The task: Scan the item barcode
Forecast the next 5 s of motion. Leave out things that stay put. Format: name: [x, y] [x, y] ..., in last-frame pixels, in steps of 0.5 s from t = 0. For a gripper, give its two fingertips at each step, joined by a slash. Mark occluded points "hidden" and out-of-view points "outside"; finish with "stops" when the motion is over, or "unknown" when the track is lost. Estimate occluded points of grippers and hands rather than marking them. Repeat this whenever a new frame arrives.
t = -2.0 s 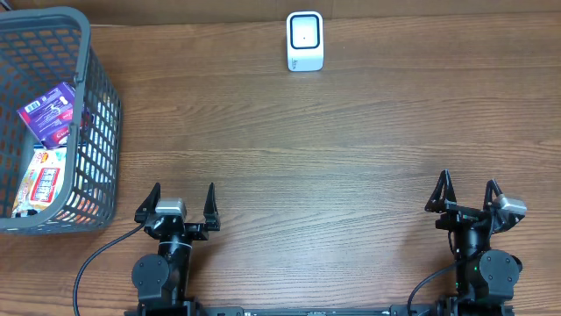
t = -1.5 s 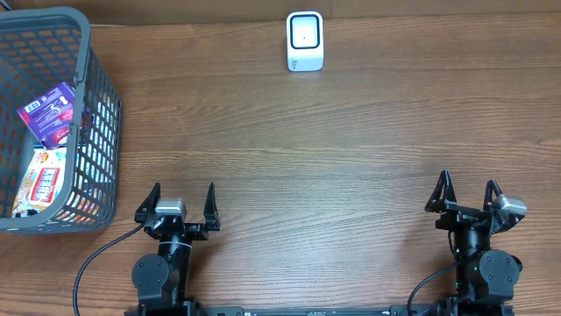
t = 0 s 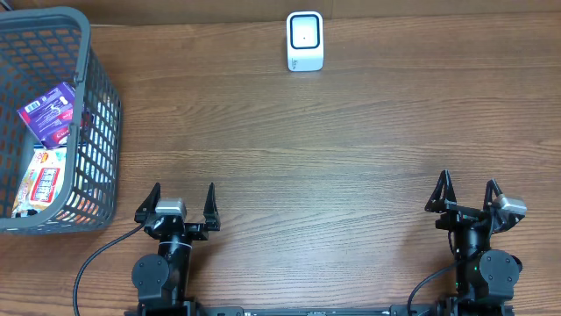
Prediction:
purple packet: [53, 115] [53, 115] [53, 115] [53, 115] [53, 115] [53, 115] [53, 115] [53, 115] [54, 115] [52, 124] [50, 152]
robot's left gripper: [161, 184]/[208, 184] [161, 184]/[208, 184] [154, 183]/[203, 183] [131, 126]/[186, 127] [43, 78]/[107, 67] outside outside/[16, 97] [23, 138]/[52, 108] [46, 133]/[65, 115] [51, 128]/[51, 128] outside
robot's right gripper: [444, 171]/[488, 180] [443, 171]/[487, 180] [427, 177]/[469, 181] [436, 152]/[477, 162] [349, 108]/[390, 113] [317, 132]/[356, 134] [309, 132]/[348, 130] [306, 123]/[344, 121] [306, 123]/[344, 118] [305, 122]/[343, 117] [301, 129]/[337, 124]

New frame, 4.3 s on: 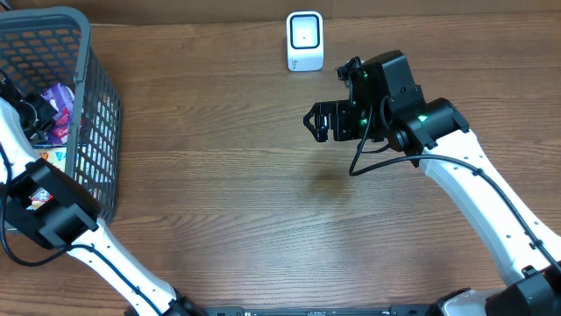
purple packet: [53, 116] [50, 141] [53, 169] [53, 169] [53, 170] [56, 171] [51, 156] [51, 71] [144, 49] [287, 123] [299, 143]
robot's left gripper: [50, 124]/[50, 124] outside outside/[0, 55] [12, 153]/[51, 120] [13, 172]/[55, 143] [56, 177]/[61, 173] [47, 164]/[47, 164] [1, 72]/[1, 72] [159, 31]/[159, 31] [282, 146]/[282, 146] [312, 143]/[329, 145]
robot's right gripper: [305, 122]/[343, 117] [302, 126]/[339, 121] [308, 145]/[345, 138] [311, 146]/[348, 138] [311, 148]/[349, 140] [313, 146]/[351, 139] [313, 146]/[351, 138] [313, 145]/[351, 137] [316, 132]/[355, 125] [385, 70]/[432, 70] [385, 76]/[432, 77]

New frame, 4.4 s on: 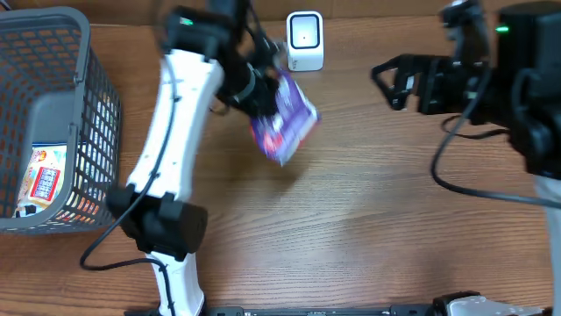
purple packet: [284, 118] [296, 138] [308, 157] [320, 177] stops
robot's left gripper: [271, 112]/[272, 112] [301, 152]/[318, 156] [272, 98]/[300, 98] outside/[29, 24] [26, 107]/[66, 87] [44, 123]/[80, 111] [35, 112]/[72, 106] [3, 86]/[50, 75] outside outside [4, 134]/[51, 112]
robot's right gripper: [375, 74]/[421, 73] [385, 73]/[432, 74] [385, 80]/[432, 81] [374, 99]/[420, 104] [358, 98]/[403, 97] [358, 83]/[405, 81] [356, 80]/[401, 78] [356, 83]/[402, 83] [357, 83]/[403, 82] [359, 87]/[405, 87] [360, 95]/[407, 95]

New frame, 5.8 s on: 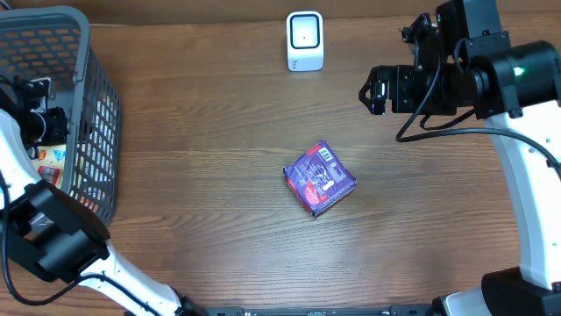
white tube with gold cap: [95, 145] [95, 145] [95, 145] [86, 130] [63, 94] [40, 58] [173, 79] [219, 121] [243, 169] [248, 178] [248, 178]
robot's left gripper: [48, 135]/[89, 128] [59, 138]/[98, 135] [80, 139]/[112, 138] [97, 135]/[98, 135] [74, 127]/[74, 126] [37, 55]/[37, 55] [176, 71]/[176, 71] [250, 152]/[250, 152] [227, 88]/[267, 104] outside/[5, 48] outside/[16, 99]
robot's right gripper: [361, 98]/[408, 98] [359, 88]/[405, 90] [355, 83]/[401, 85] [348, 84]/[393, 85] [348, 86]/[394, 87] [350, 94]/[396, 95] [349, 91]/[395, 92] [348, 85]/[393, 85] [348, 85]/[394, 85] [349, 91]/[395, 91] [349, 89]/[395, 86]

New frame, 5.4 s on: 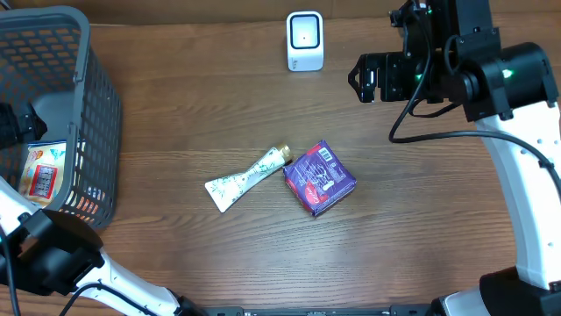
robot's left gripper: outside/[42, 128] outside/[44, 145] [2, 171]/[49, 156] outside/[44, 156] [29, 184]/[65, 174] [46, 178]/[46, 178] outside [6, 137]/[50, 126] [34, 188]/[72, 179] [25, 190]/[64, 182] [12, 188]/[55, 179]
robot's right gripper: [350, 80]/[397, 76] [344, 85]/[388, 82] [343, 93]/[387, 91] [343, 96]/[388, 94] [342, 90]/[386, 88] [342, 89]/[386, 87] [344, 97]/[388, 96] [346, 103]/[390, 103] [344, 96]/[388, 96] stops

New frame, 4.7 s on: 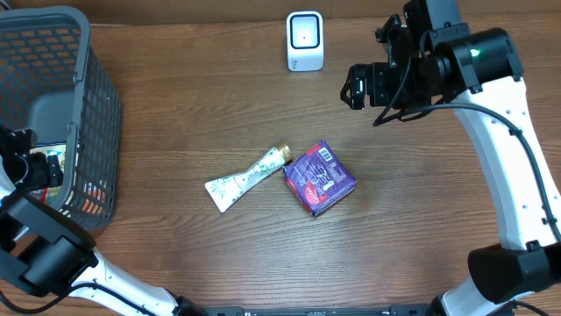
cream pouch with red label: [47, 179] [47, 179] [47, 179] [47, 176] [49, 165] [36, 121] [27, 71] [48, 116] [51, 167] stops
robot's left gripper: [21, 189]/[60, 181] [12, 188]/[53, 181] [1, 193]/[42, 185] [28, 200]/[55, 194] [47, 192]/[47, 192] [37, 113]/[37, 113] [0, 74]/[0, 74] [108, 20]/[108, 20] [31, 40]/[92, 29] outside outside/[31, 124]
robot's right gripper: [342, 97]/[386, 97] [342, 99]/[386, 99] [341, 95]/[385, 95] [341, 94]/[384, 94] [340, 93]/[384, 92] [342, 100]/[386, 100] [343, 104]/[387, 104] [342, 109]/[386, 110] [346, 112]/[391, 113] [346, 111]/[390, 112] [345, 96]/[390, 95]

